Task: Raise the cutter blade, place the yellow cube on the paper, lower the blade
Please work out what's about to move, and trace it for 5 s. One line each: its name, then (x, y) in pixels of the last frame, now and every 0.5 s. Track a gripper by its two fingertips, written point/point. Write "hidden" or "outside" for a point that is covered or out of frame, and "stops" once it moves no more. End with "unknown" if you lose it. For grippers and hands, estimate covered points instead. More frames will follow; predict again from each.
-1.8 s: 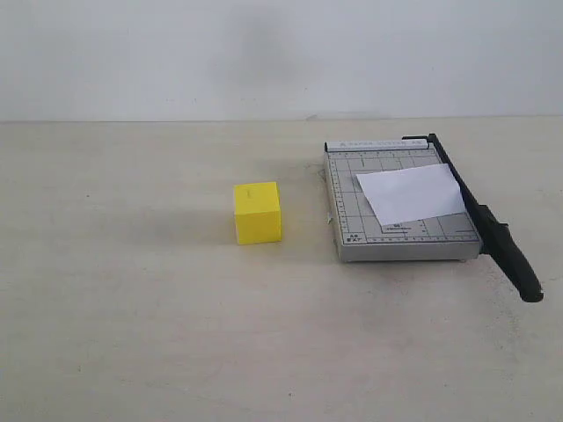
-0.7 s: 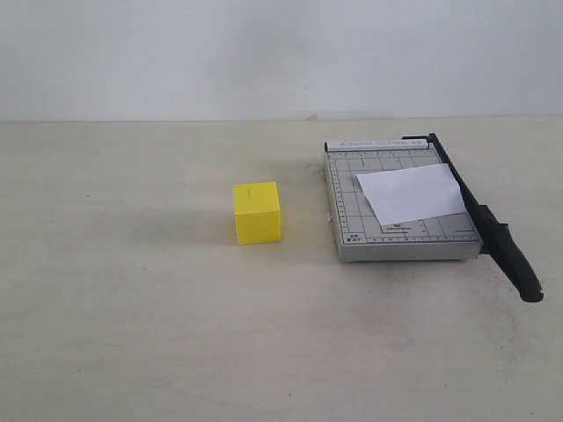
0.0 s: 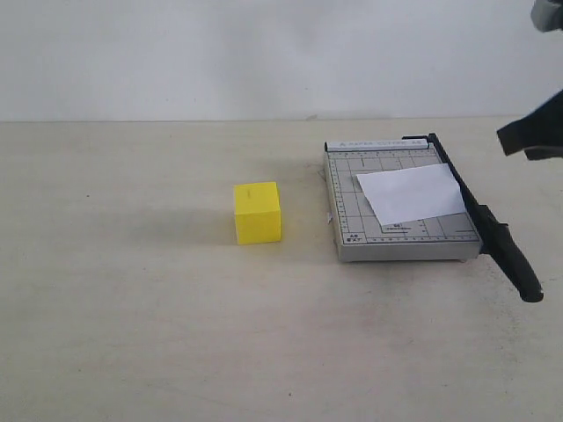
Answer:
black cutter blade arm: (490, 227) (490, 227) (490, 227) (491, 223) (494, 204) (497, 184) (500, 169) stops
robot's left gripper: outside outside outside outside outside outside outside outside outside outside (200, 57)/(203, 57)
robot's right gripper: (545, 142)/(545, 142) (505, 195)/(550, 188) (544, 252)/outside (502, 278)/(560, 275) (514, 284)/(533, 283) (525, 247)/(545, 247) (546, 184)/outside (533, 189)/outside outside outside outside

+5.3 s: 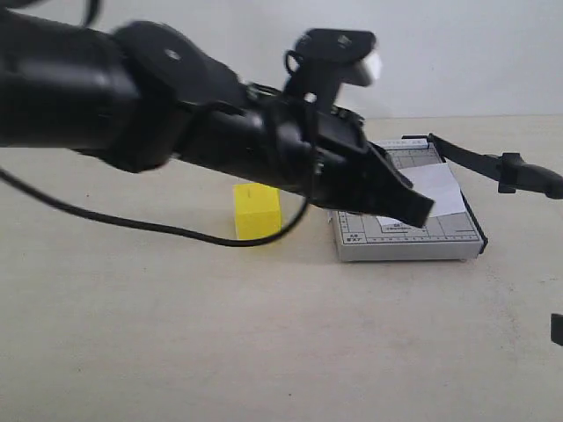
white paper sheet: (411, 193) (411, 193) (411, 193) (418, 189) (435, 189) (448, 191) stops
robot's left gripper: (423, 188)/(427, 191) (461, 185)/(465, 186) (430, 193)/(433, 195) (437, 207)/(440, 209) (462, 209)/(465, 211) (471, 211)/(474, 212) (492, 151)/(496, 153) (329, 128)/(333, 128) (262, 178)/(266, 178) (272, 226)/(292, 225) (240, 206)/(324, 204)

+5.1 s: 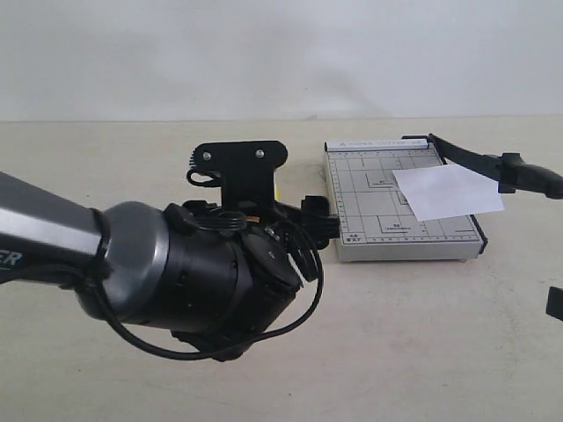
yellow cube: (257, 212) hidden hidden hidden (258, 197) (309, 171) (412, 146) (446, 151) (428, 164) (423, 181) (419, 181)
robot's left gripper: (240, 206)/(325, 204) (250, 174)/(323, 173) (265, 164)/(332, 178) (249, 173)/(316, 179) (265, 182)/(308, 187) (267, 132)/(311, 150) (421, 118)/(469, 152) (476, 105)/(519, 139) (438, 140)/(478, 166) (435, 152)/(473, 180) (419, 140)/(468, 175)

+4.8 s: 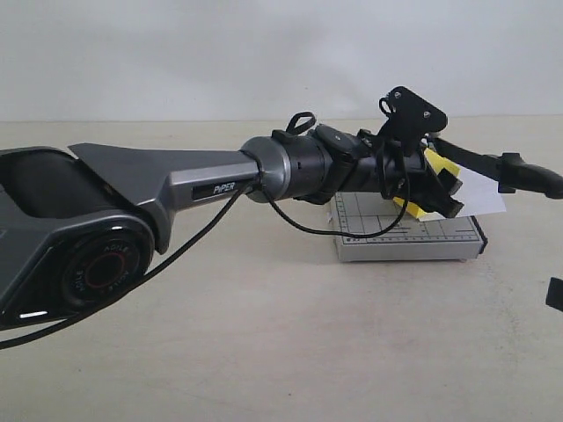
yellow cube: (425, 183) (413, 178) stops
robot's left gripper: (436, 154)/(475, 183) (419, 132)/(470, 167) (470, 22)/(486, 29) (410, 102)/(414, 104) (87, 52)/(92, 53) outside outside outside outside outside outside

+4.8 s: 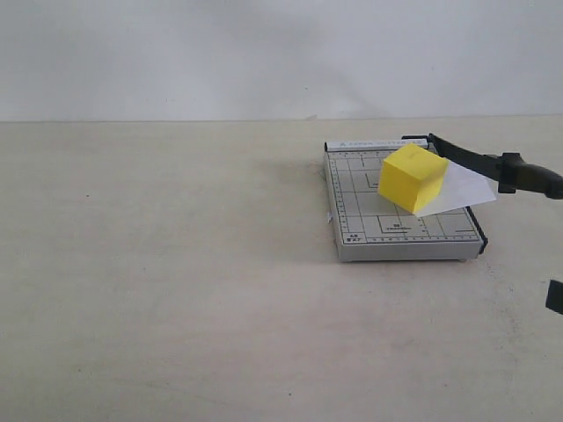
black cutter blade arm: (500, 170) (500, 170) (500, 170) (500, 170) (500, 170) (500, 170) (500, 170) (499, 175) (496, 202) (490, 227) (490, 227)
robot's right gripper: outside outside outside outside outside (534, 154)/outside (530, 180)/outside (540, 185)/(561, 186) (538, 246)/(558, 248) (523, 299)/(542, 300) (525, 360)/outside

